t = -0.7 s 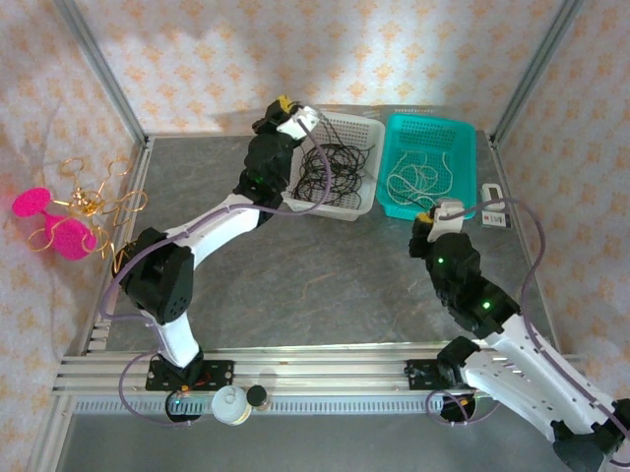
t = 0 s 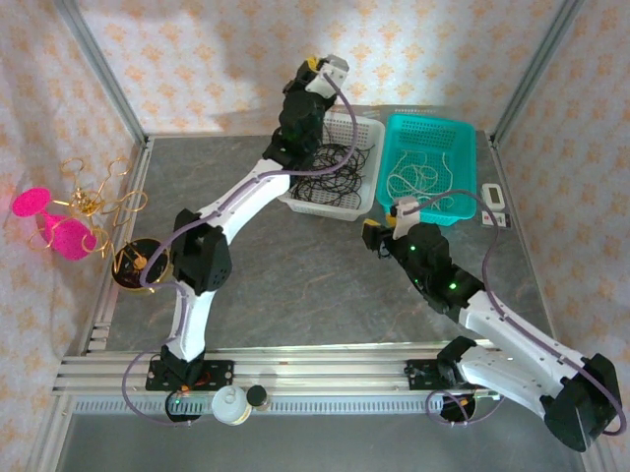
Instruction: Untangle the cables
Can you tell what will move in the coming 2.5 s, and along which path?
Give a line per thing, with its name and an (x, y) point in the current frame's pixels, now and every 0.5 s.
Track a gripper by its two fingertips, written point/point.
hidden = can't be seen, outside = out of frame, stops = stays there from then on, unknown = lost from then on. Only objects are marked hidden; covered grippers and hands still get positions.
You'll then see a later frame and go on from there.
robot's left gripper: (309, 59)/(310, 59) (318, 120)/(318, 120) (317, 146)/(330, 158) (278, 146)/(311, 164) (206, 227)/(243, 226) (169, 242)/(205, 231)
robot's right gripper: (368, 221)/(387, 216) (419, 217)/(438, 221) (440, 226)/(460, 232) (426, 225)/(449, 228) (425, 212)/(459, 219) (425, 213)/(459, 219)

